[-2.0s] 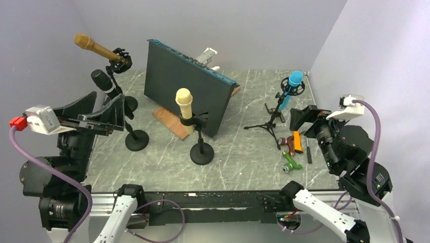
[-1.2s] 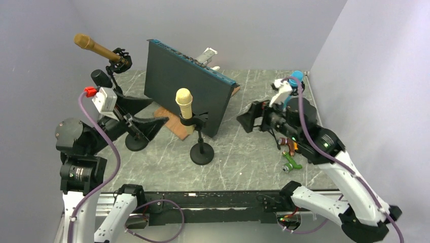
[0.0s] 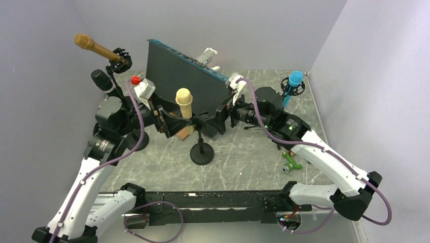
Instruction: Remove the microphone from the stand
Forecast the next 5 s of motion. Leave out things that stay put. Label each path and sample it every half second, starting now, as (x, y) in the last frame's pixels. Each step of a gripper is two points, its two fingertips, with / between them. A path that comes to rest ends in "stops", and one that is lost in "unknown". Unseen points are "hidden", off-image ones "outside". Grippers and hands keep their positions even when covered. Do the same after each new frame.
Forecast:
cream microphone: (186, 110) (186, 110) (186, 110) (186, 108) (186, 109) (181, 106) (169, 99) (145, 102) (148, 106) (160, 107) (187, 104)
robot's left gripper: (181, 107)/(190, 121) (186, 105)/(198, 116) (190, 105)/(198, 112) (190, 105)/(196, 110) (190, 105)/(196, 110) (189, 106)/(194, 110) (173, 93)/(179, 99) (139, 93)/(147, 99) (157, 101)/(163, 107) (169, 103)/(174, 110) (195, 101)/(197, 107)
robot's right gripper: (205, 121)/(219, 104) (202, 128)/(211, 110) (199, 127)/(208, 109) (197, 126)/(204, 109) (196, 125)/(200, 112) (197, 122)/(200, 115) (197, 124)/(200, 115) (193, 124)/(198, 114) (193, 127)/(201, 112) (198, 131)/(210, 114) (218, 128)/(234, 119)

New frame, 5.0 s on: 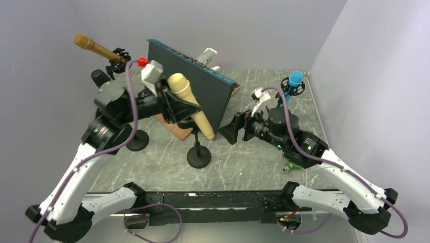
cream microphone: (189, 104) (230, 116) (238, 119) (246, 122) (247, 131) (244, 147) (242, 151) (238, 154) stops
robot's left gripper: (199, 102)/(201, 108) (238, 115)/(240, 120) (250, 119)/(252, 124) (240, 116)/(249, 127) (211, 102)/(222, 120) (179, 100)/(194, 117) (179, 104)/(196, 118) (181, 106)/(198, 120) (177, 105)/(195, 119) (175, 108)/(192, 118) (178, 111)/(185, 114)
robot's right gripper: (219, 129)/(235, 121) (242, 139)/(254, 131) (234, 140)/(242, 135) (239, 138)/(243, 136) (242, 144)/(248, 144) (241, 159)/(248, 159) (241, 164)/(247, 164) (236, 160)/(250, 160) (217, 130)/(231, 130) (199, 120)/(211, 119) (195, 121)/(207, 120)

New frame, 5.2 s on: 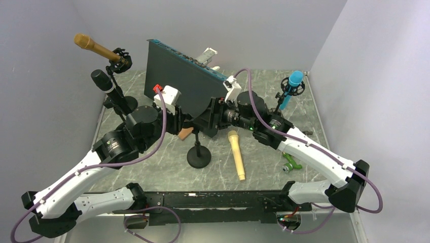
robot's left gripper: (180, 111)/(186, 114) (181, 116)/(184, 117) (184, 128)/(189, 130) (176, 125)/(195, 133) (164, 115)/(184, 124) (146, 112)/(168, 121) (118, 116)/(143, 124) (114, 118)/(141, 121) (106, 111)/(133, 108) (98, 100)/(123, 92) (105, 95)/(114, 91)
robot's right gripper: (194, 120)/(206, 118) (197, 119)/(206, 118) (200, 132)/(209, 131) (198, 131)/(214, 128) (212, 148)/(227, 141) (199, 171)/(209, 164) (194, 161)/(204, 156) (191, 157)/(205, 150) (191, 160)/(205, 153) (196, 159)/(210, 152) (202, 156)/(216, 150)

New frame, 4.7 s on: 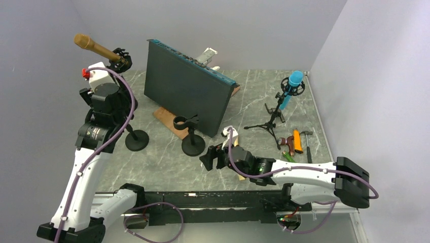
black microphone: hidden hidden (119, 108) (146, 117) (158, 126) (164, 133) (167, 137) (166, 136) (168, 138) (169, 141) (169, 141)
black stand with claw clip: (130, 126) (130, 126) (132, 138) (159, 144) (171, 150) (176, 156) (179, 160) stops
robot's left gripper: (101, 98)/(121, 89) (106, 95)/(114, 91) (111, 105)/(120, 103) (147, 114)/(154, 118) (170, 128)/(174, 135) (179, 137)/(180, 145) (170, 124)/(178, 143) (163, 121)/(175, 137) (177, 134)/(180, 142) (178, 137)/(180, 146) (179, 138)/(180, 146)
robot's right gripper: (200, 157)/(214, 151) (203, 155)/(217, 149) (206, 155)/(220, 149) (208, 157)/(223, 151) (213, 154)/(229, 148) (205, 157)/(218, 145) (192, 158)/(204, 141) (191, 157)/(203, 140) (188, 152)/(194, 133) (181, 154)/(179, 133) (179, 156)/(174, 138)

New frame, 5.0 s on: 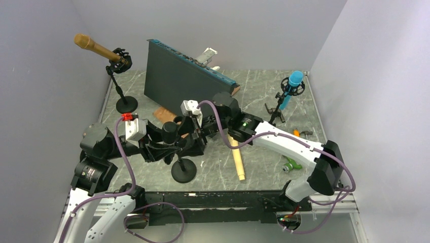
black microphone: (169, 141) (167, 140) (142, 127) (114, 126) (115, 126) (118, 125) (121, 125) (121, 126) stops
black stand with claw clip: (180, 161) (180, 164) (178, 160) (170, 145) (165, 133) stops
robot's left gripper: (179, 138)/(180, 146) (178, 138)/(180, 146) (152, 120)/(158, 127) (116, 117)/(126, 120) (118, 118)/(127, 120) (122, 116)/(131, 119) (124, 117)/(133, 119) (125, 117)/(134, 120) (126, 118)/(135, 120) stops
robot's right gripper: (178, 155)/(174, 138) (176, 148)/(175, 143) (175, 141)/(175, 135) (166, 126)/(169, 120) (156, 116)/(161, 110) (158, 121)/(162, 114) (156, 124)/(161, 118) (157, 125)/(161, 119) (159, 126)/(163, 119) (159, 128)/(162, 121) (159, 130)/(162, 123)

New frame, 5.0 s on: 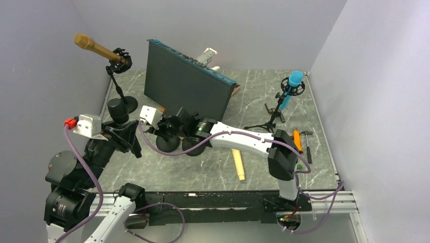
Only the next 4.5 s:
black microphone: (124, 126) (124, 125) (126, 124) (140, 124) (175, 122) (191, 124) (228, 133) (240, 148) (226, 155) (226, 156)
robot's left gripper: (129, 117)/(137, 119) (128, 116)/(137, 119) (130, 116)/(139, 118) (145, 116)/(152, 118) (182, 114)/(186, 115) (194, 116)/(196, 118) (178, 112)/(185, 115) (162, 115)/(169, 117) (151, 120)/(158, 120) (149, 127)/(161, 122)
robot's right gripper: (159, 130)/(161, 123) (162, 134)/(166, 119) (164, 135)/(172, 117) (157, 127)/(168, 109) (169, 142)/(180, 131) (184, 137)/(187, 135) (236, 138)/(242, 137) (236, 155)/(242, 154) (225, 163)/(231, 162) (221, 164)/(233, 162)

